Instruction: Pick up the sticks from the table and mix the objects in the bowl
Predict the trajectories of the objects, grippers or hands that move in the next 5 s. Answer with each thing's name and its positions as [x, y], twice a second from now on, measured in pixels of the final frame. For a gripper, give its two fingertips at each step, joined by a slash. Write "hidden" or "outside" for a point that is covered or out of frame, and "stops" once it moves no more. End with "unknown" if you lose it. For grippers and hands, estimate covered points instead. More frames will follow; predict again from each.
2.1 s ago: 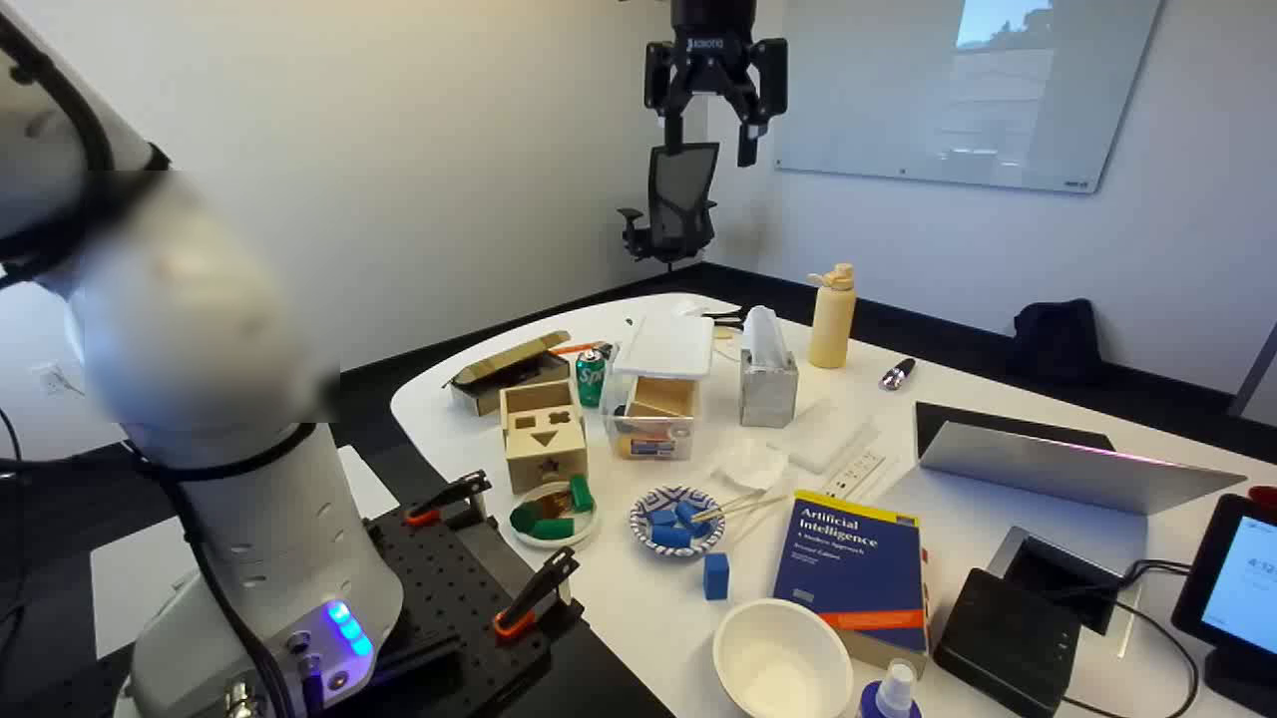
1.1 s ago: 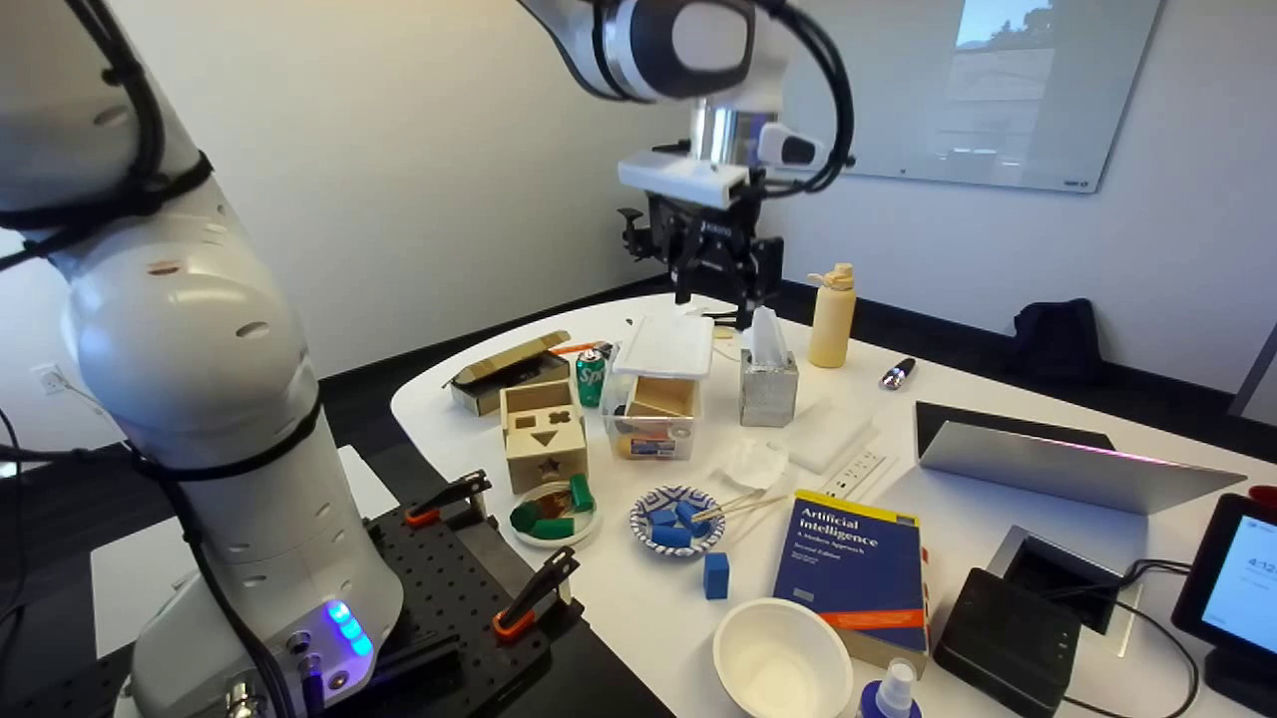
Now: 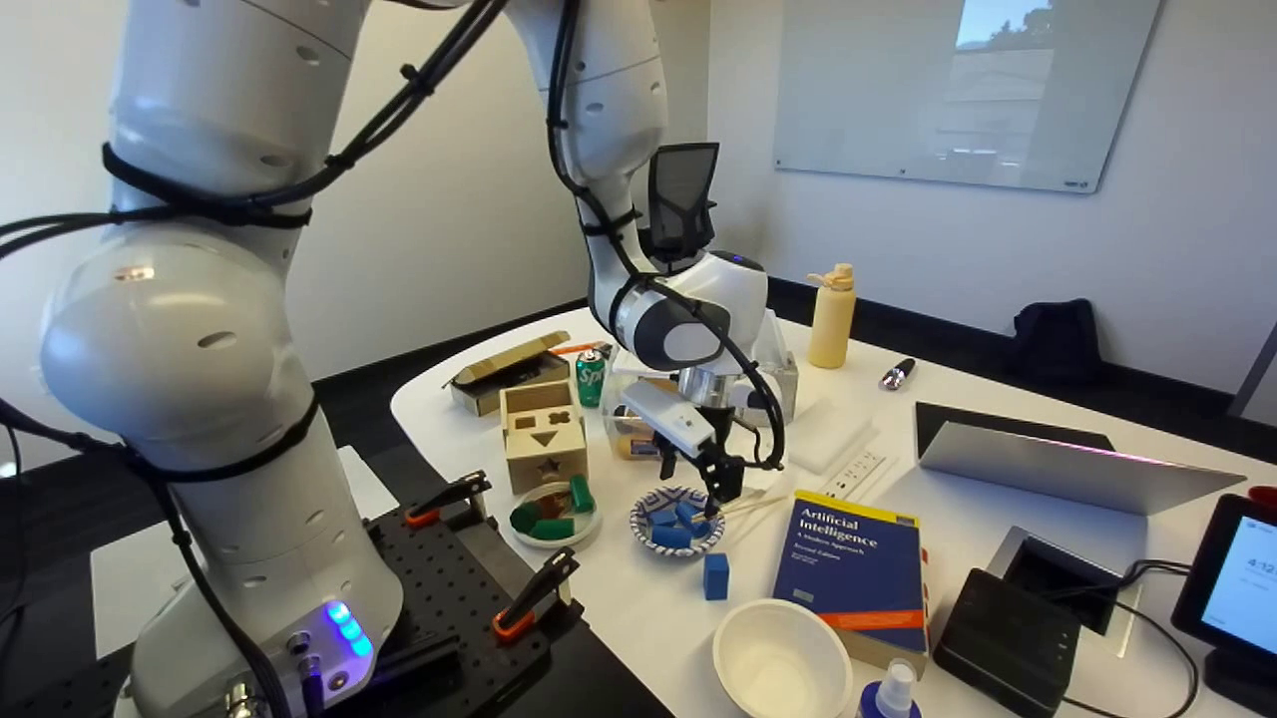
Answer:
wooden chopsticks: [736, 507] [736, 507] [736, 507] [736, 507] [736, 509] [734, 497] [706, 457] [647, 449] [636, 484] [644, 502] [658, 505]
gripper: [711, 513]/[669, 479] [710, 523]/[670, 489] [721, 528]/[681, 495] [719, 527]/[693, 505] [707, 523]/[704, 520] [709, 516]/[706, 514] [674, 462]/[671, 460] [620, 439]/[617, 436] [606, 475]/[603, 472] [616, 484]/[614, 481] [632, 482]/[630, 480]

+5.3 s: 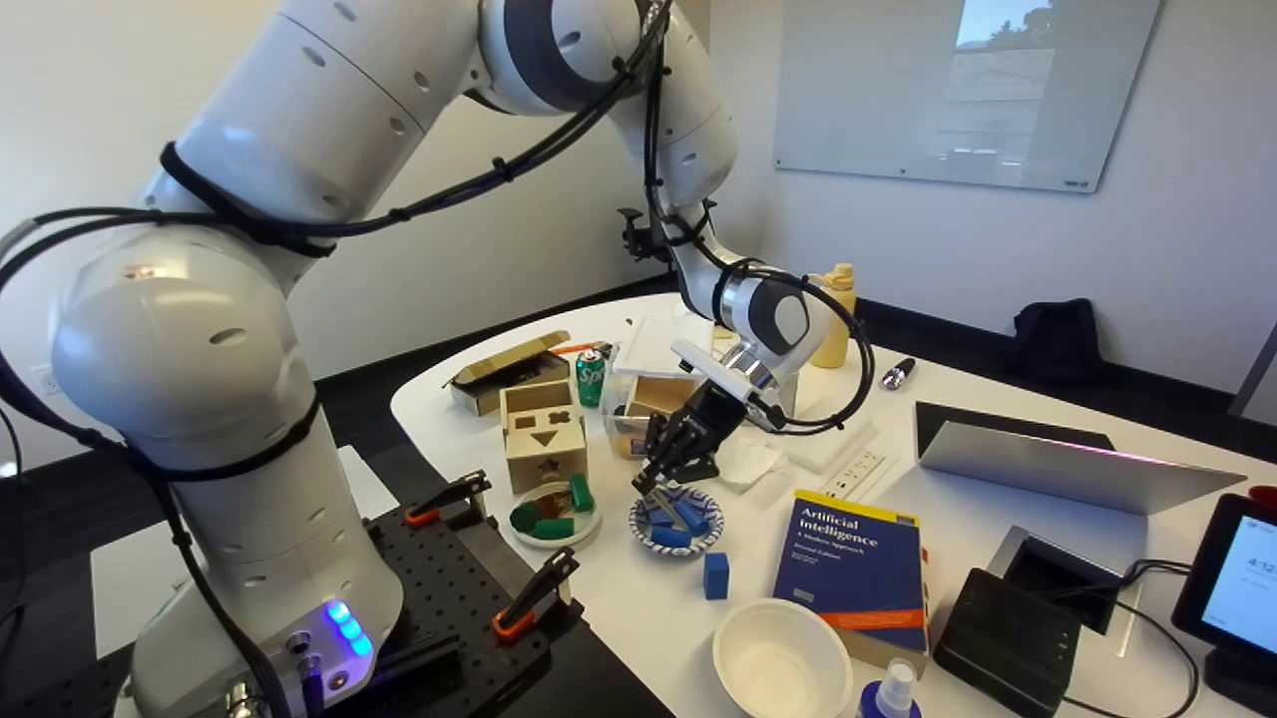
small blue block: [660, 517] [662, 519] [660, 521] [665, 521] [671, 516] [692, 511] [693, 514] [681, 518] stops

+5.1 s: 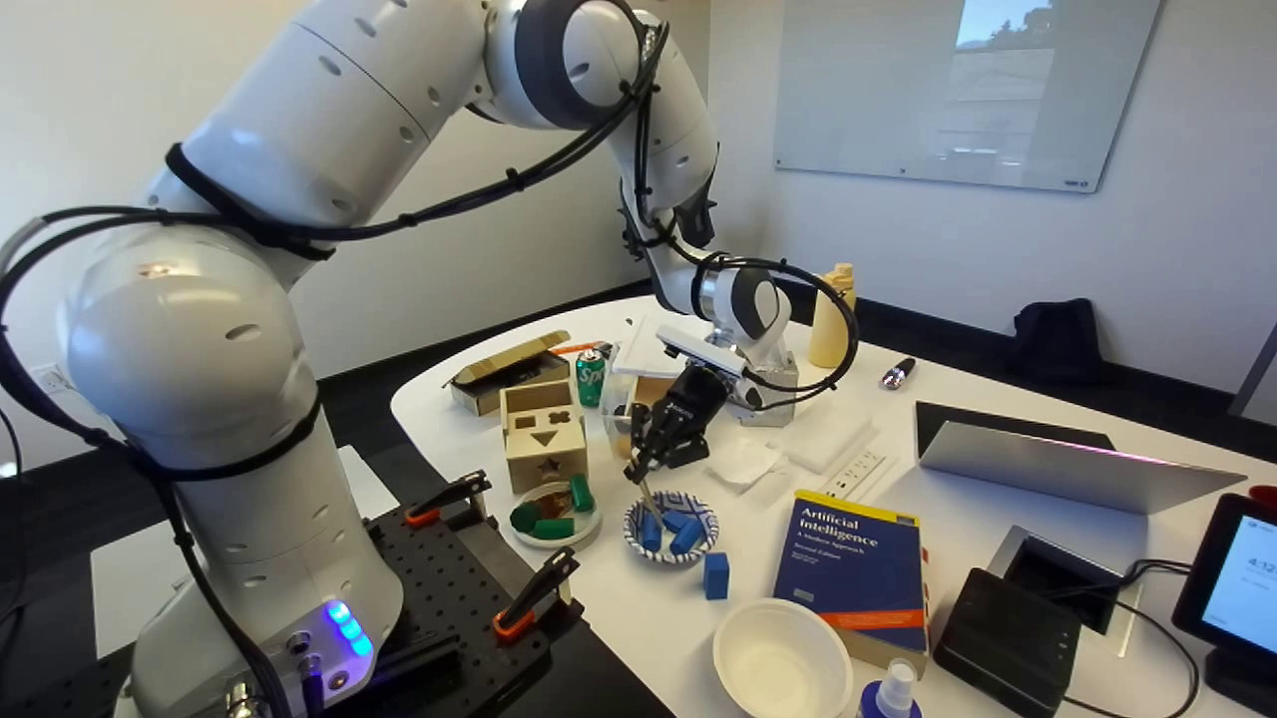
wooden chopsticks: [652, 505] [663, 507] [676, 504] [702, 473] [732, 464] [740, 489] [739, 502] [732, 504] [726, 508] stops
blue block: [651, 533] [653, 531] [656, 530] [670, 523] [674, 521] [674, 521] [674, 521] [673, 521] [668, 525] stops
gripper: [632, 481]/[629, 479] [666, 493]/[662, 491] [649, 487]/[646, 485] [677, 471]/[674, 469] [717, 454]/[713, 454] [727, 500]/[724, 500] [726, 514]/[722, 513] [711, 520]/[708, 520] [702, 532]/[698, 532] [717, 533]/[686, 528] [730, 520]/[682, 514]

